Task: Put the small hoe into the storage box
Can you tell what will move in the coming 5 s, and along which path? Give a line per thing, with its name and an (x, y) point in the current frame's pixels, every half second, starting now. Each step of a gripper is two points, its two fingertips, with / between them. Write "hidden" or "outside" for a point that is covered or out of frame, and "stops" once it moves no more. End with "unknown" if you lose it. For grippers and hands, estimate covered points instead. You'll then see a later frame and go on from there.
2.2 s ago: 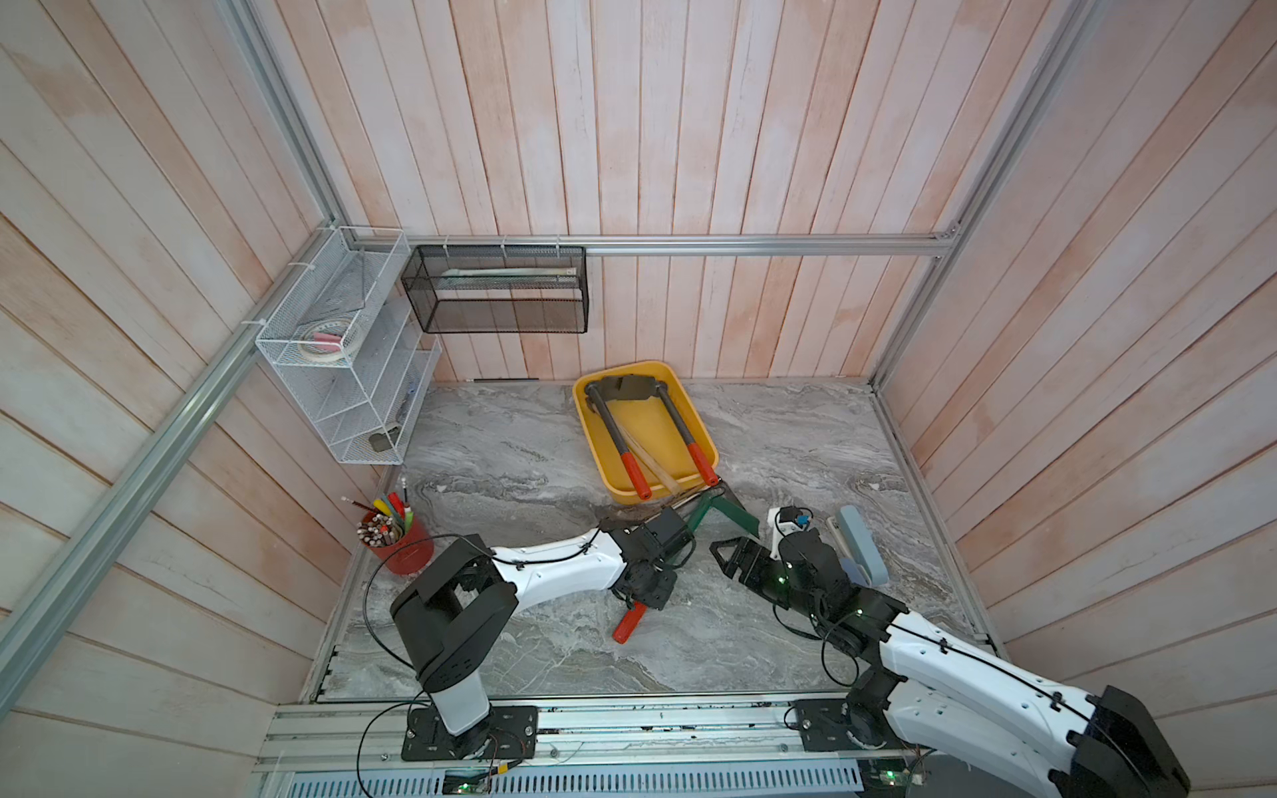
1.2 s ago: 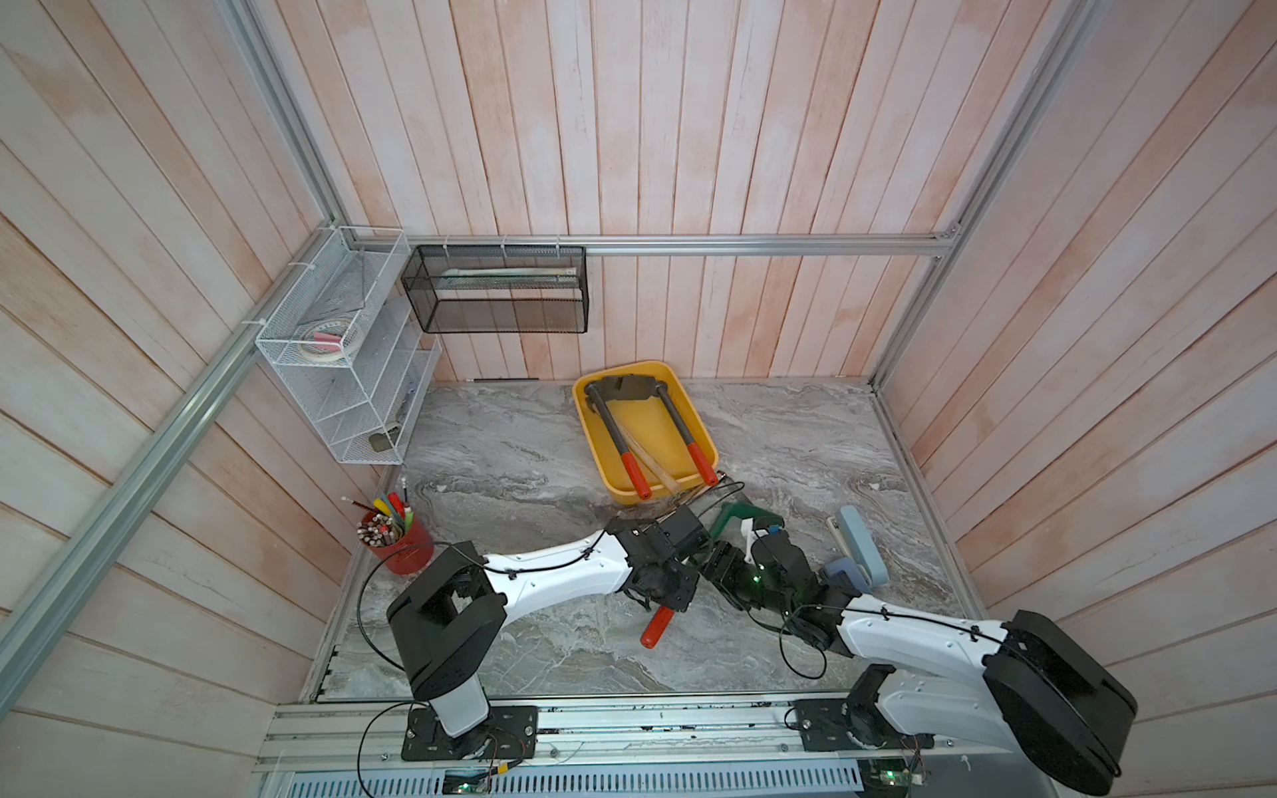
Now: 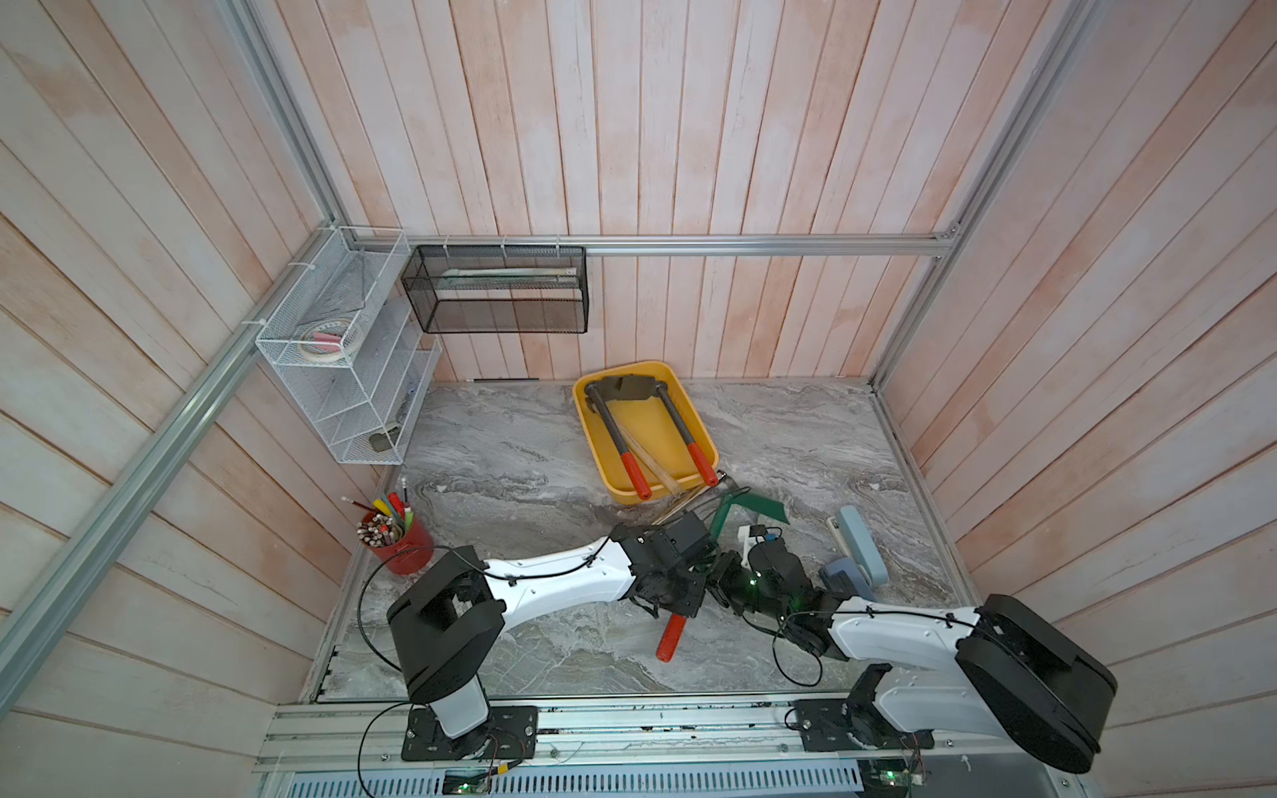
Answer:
green hoe with red grip: (716, 557) (728, 550) (738, 547) (740, 543) (740, 543) (739, 544) (733, 539) (727, 527) (707, 496) (684, 459) (665, 423)
robot's left gripper: (684, 600)/(696, 605) (693, 595)/(711, 601) (698, 595)/(723, 603) (706, 602)/(725, 608) (711, 604)/(723, 608) (704, 599)/(717, 603) (696, 595)/(709, 599) (689, 569)/(701, 572) (671, 535)/(684, 535) (652, 506)/(664, 504) (642, 471)/(655, 468)
robot's right gripper: (690, 564)/(695, 572) (703, 558)/(710, 565) (712, 556)/(719, 562) (714, 552)/(721, 558) (714, 551)/(721, 558) (718, 545)/(728, 555) (722, 538)/(736, 552) (740, 536)/(756, 553) stops

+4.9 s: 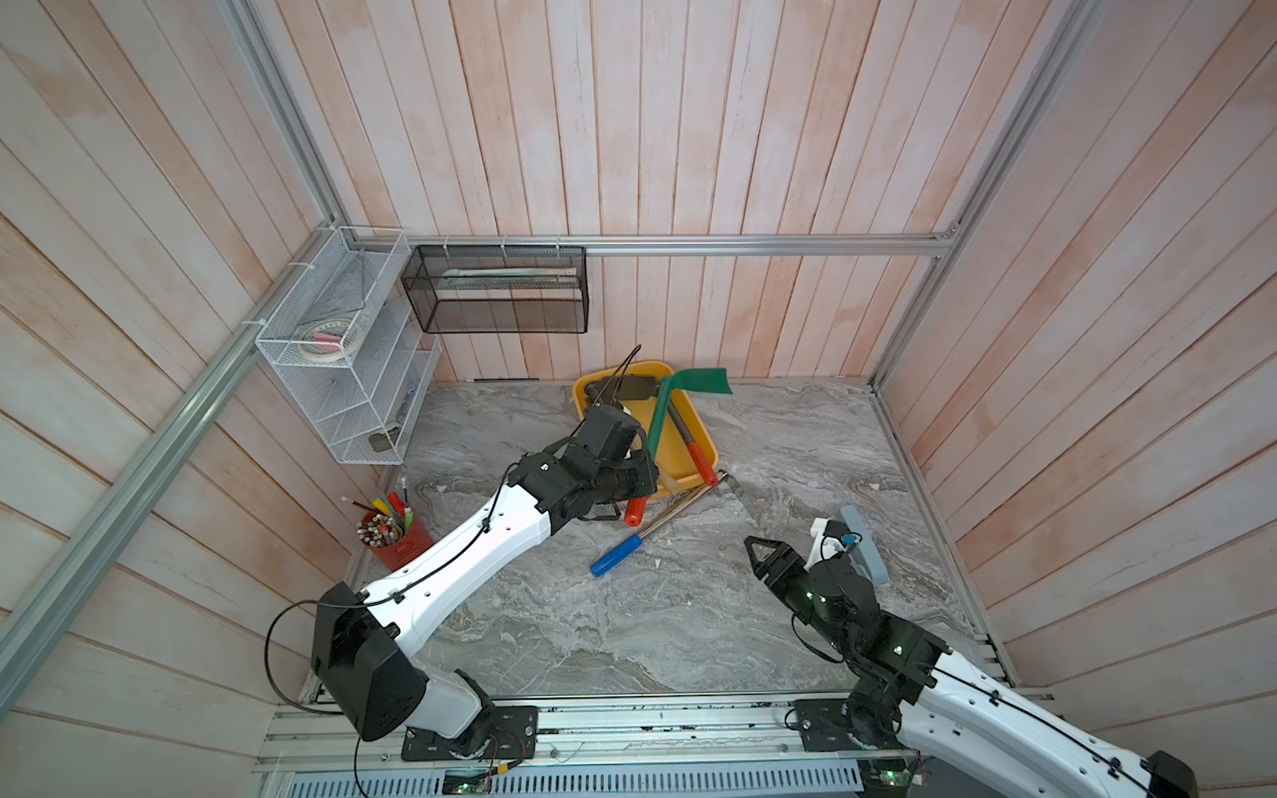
green hoe with red grip: (666, 425) (657, 413) (648, 411) (642, 409) (638, 412) (636, 416) (636, 419) stops
robot's left gripper: (643, 475)/(656, 472) (638, 456)/(652, 453) (632, 448)/(644, 443) (632, 441)/(644, 435) (633, 439)/(644, 433) (632, 444)/(642, 438) (633, 444)/(643, 437) (636, 445)/(646, 438) (636, 449)/(645, 441) (632, 451)/(641, 444) (621, 452)/(632, 446)

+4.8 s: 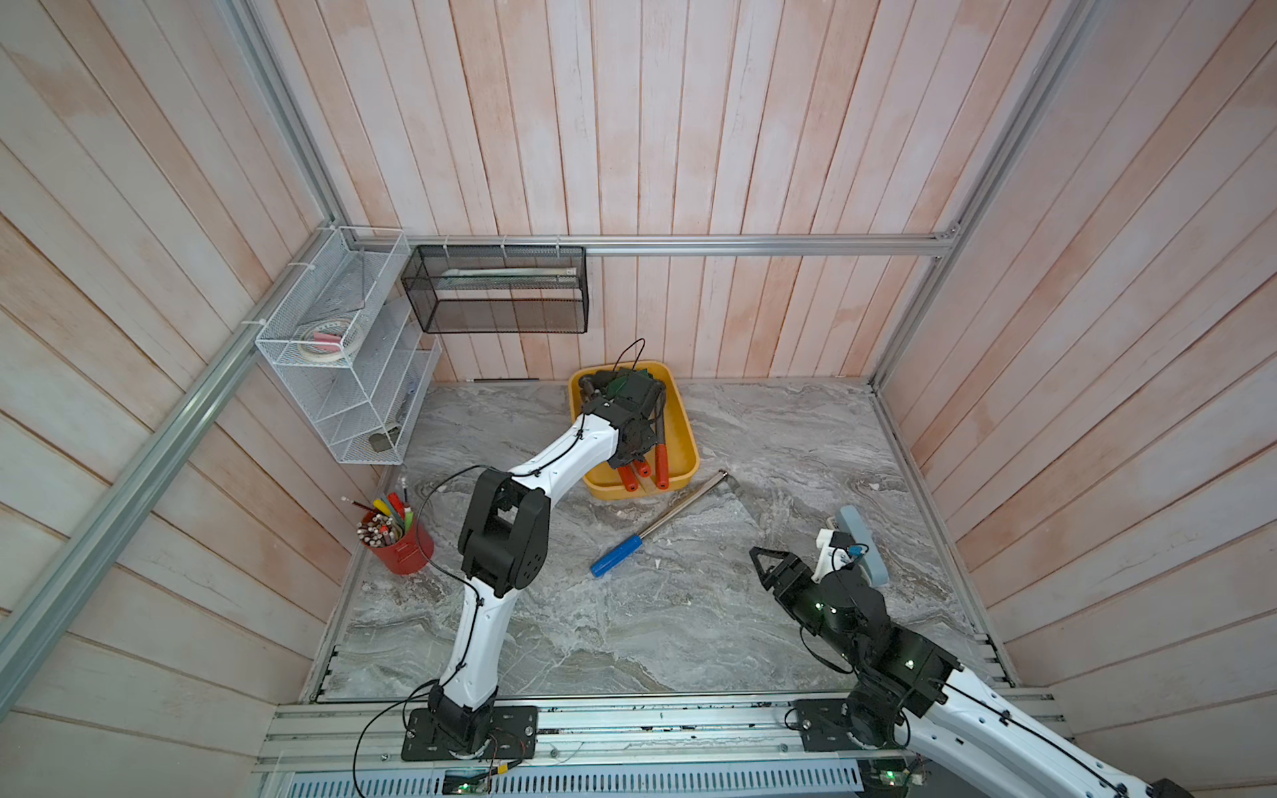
robot's left gripper: (626, 451)/(636, 445) (618, 453)/(629, 448) (616, 453)/(629, 447) (611, 447)/(626, 440) (617, 448)/(632, 440) (622, 449)/(638, 439) (624, 449)/(642, 439) (621, 451)/(642, 441) (616, 453)/(647, 441) (610, 463)/(650, 453) (599, 483)/(644, 475)

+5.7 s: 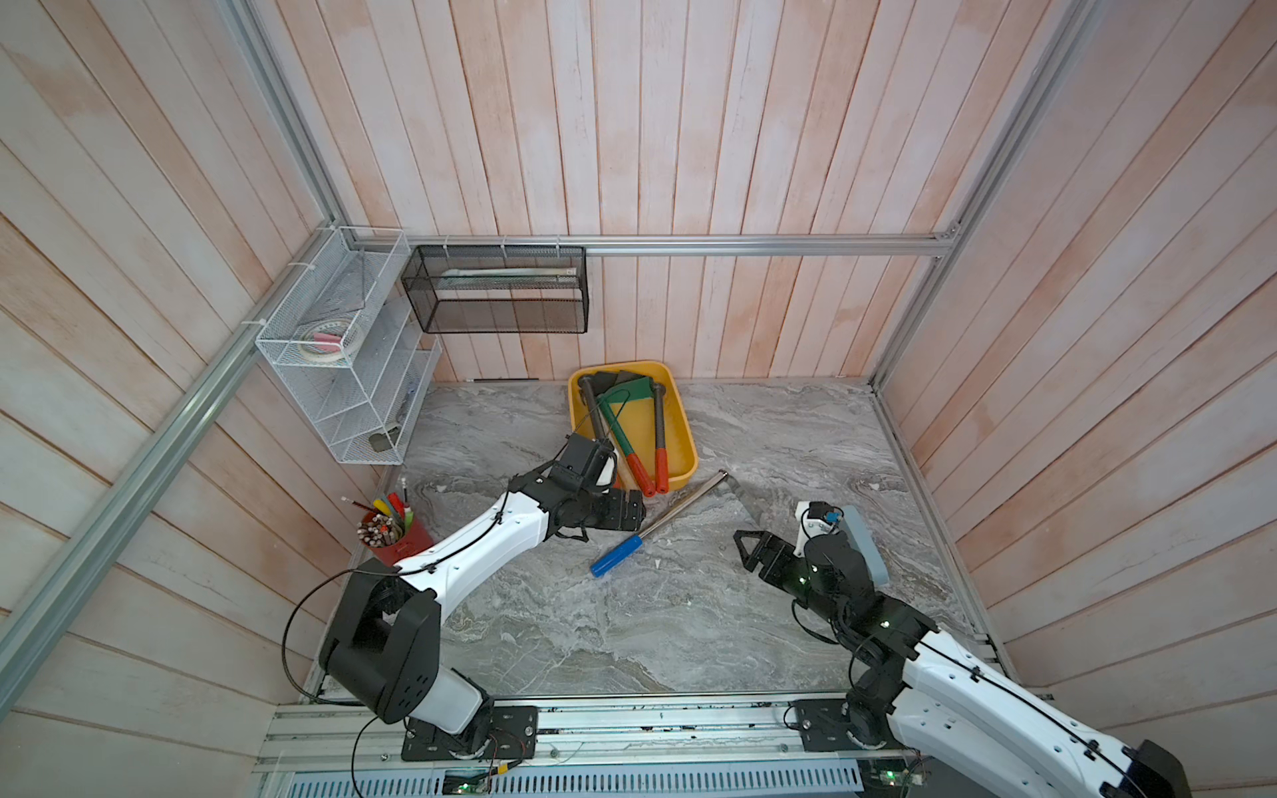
steel hoe with blue grip: (672, 519) (672, 519) (672, 519) (672, 519) (672, 519) (672, 523) (664, 539) (660, 549) stops
robot's left gripper: (599, 512)/(645, 514) (608, 532)/(652, 543) (608, 549)/(647, 563) (608, 545)/(642, 559) (610, 551)/(637, 566) (617, 569)/(632, 577) (612, 593)/(625, 601) (602, 601)/(628, 615) (610, 589)/(637, 603) stops

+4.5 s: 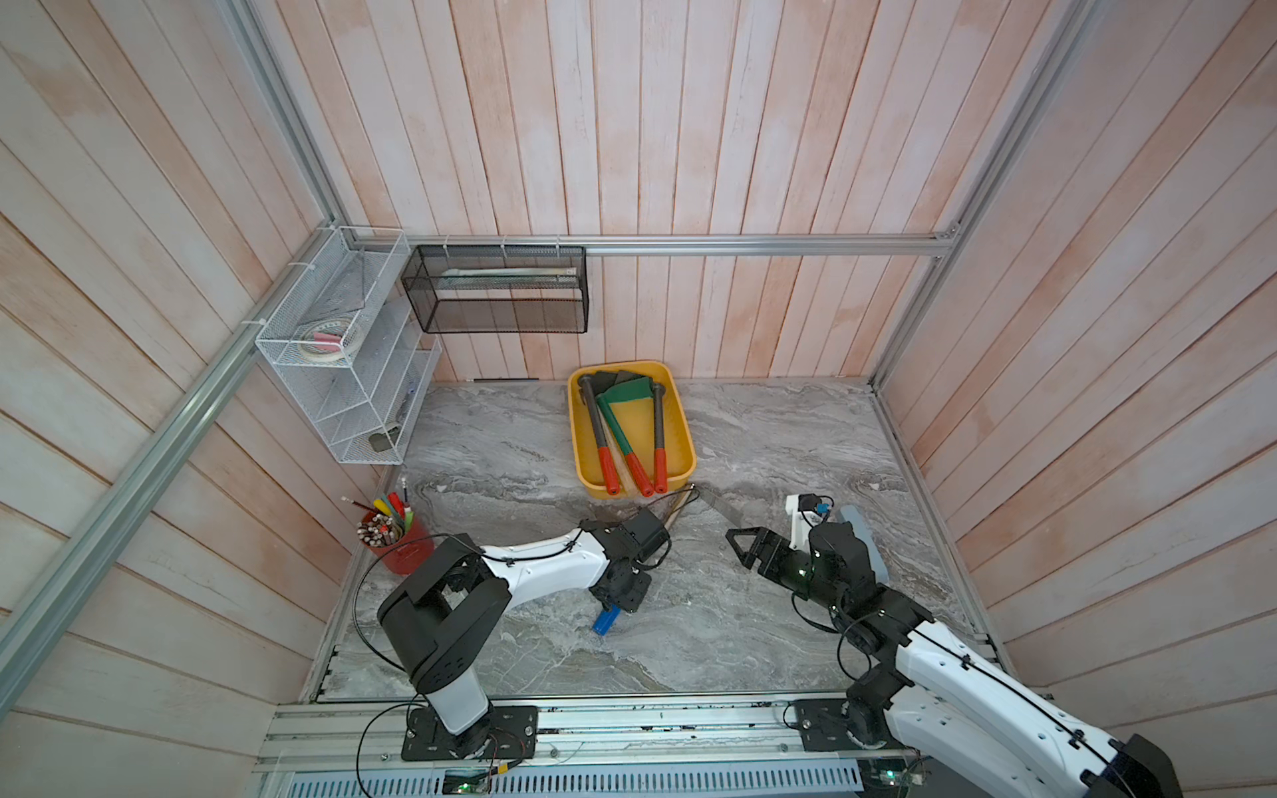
steel hoe with blue grip: (660, 549) (660, 550) (662, 547) (667, 542) (668, 539) (676, 541) (692, 547) (704, 550) (711, 551) stops
robot's left gripper: (614, 590)/(632, 600) (618, 594)/(630, 601) (620, 587)/(633, 595) (624, 575)/(637, 583) (626, 568)/(639, 576) (635, 568)/(648, 576) (655, 575)/(668, 583) (671, 583)/(684, 591) (675, 583)/(688, 590) (676, 589)/(689, 596) (680, 599)/(699, 609)
robot's right gripper: (728, 534)/(754, 548) (728, 534)/(754, 548) (728, 534)/(754, 548) (728, 534)/(754, 548) (727, 534)/(753, 549) (716, 544)/(736, 560) (694, 548)/(710, 567) (679, 546)/(692, 566) (682, 550)/(688, 562) stops

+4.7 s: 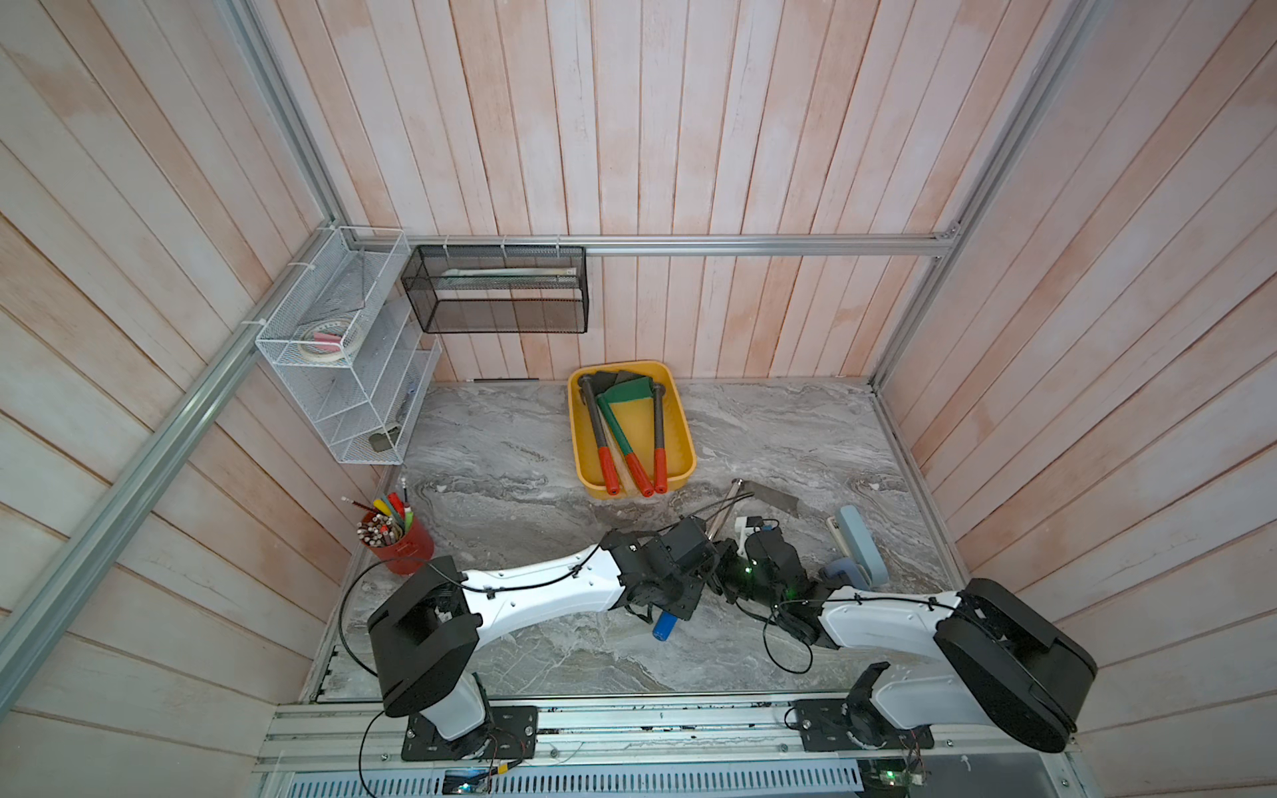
steel hoe with blue grip: (714, 545) (716, 540) (717, 536) (718, 531) (716, 525) (714, 519) (700, 501) (672, 470) (646, 445) (634, 438) (624, 433)
robot's left gripper: (677, 592)/(692, 600) (682, 601)/(700, 611) (678, 601)/(691, 608) (678, 593)/(692, 600) (680, 589)/(694, 596) (676, 580)/(689, 587) (652, 560)/(665, 566) (635, 528)/(650, 532) (622, 506)/(636, 506) (626, 498)/(640, 495) (617, 490)/(631, 486)
robot's right gripper: (685, 551)/(689, 559) (686, 547)/(691, 554) (688, 547)/(693, 555) (687, 538)/(692, 546) (687, 532)/(694, 542) (689, 527)/(701, 541) (701, 516)/(715, 526) (720, 514)/(734, 524) (724, 517)/(739, 527) stops

